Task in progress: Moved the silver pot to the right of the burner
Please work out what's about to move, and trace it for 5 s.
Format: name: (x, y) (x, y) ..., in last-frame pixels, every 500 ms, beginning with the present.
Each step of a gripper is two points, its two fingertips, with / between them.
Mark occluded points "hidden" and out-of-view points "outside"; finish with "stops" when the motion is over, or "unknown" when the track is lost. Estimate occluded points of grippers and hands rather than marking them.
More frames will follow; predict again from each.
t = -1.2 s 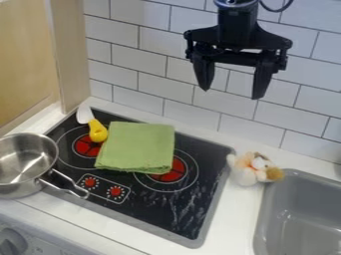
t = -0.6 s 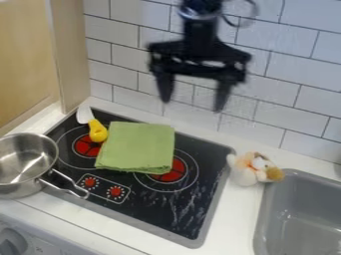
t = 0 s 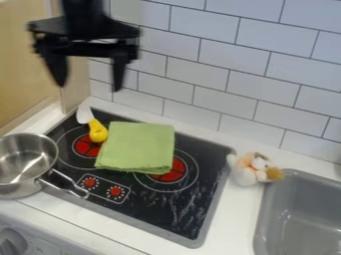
silver pot: (22, 166) (22, 166) (22, 166) (22, 166) (19, 166) (12, 166) (36, 161) (67, 155) (98, 149) (159, 157) (211, 174)
black robot gripper: (61, 87)/(117, 92) (20, 107)/(72, 107) (20, 131)/(71, 131) (20, 155)/(70, 155) (24, 169)/(65, 169) (34, 168)/(52, 168) (64, 163)/(76, 164) (99, 157)/(110, 158) (135, 151)/(145, 153) (195, 164)/(205, 167) (244, 187)/(255, 192)

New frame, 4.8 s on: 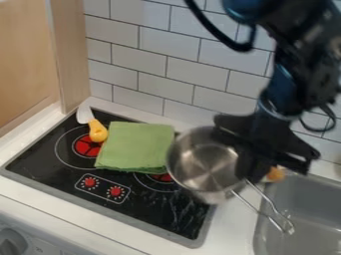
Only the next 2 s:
silver pot: (208, 167) (216, 184) (222, 196) (225, 200) (225, 200)
black robot gripper: (241, 179)/(253, 184) (248, 198)/(260, 204) (251, 210)/(266, 217) (246, 209)/(273, 223) (235, 205)/(282, 228)

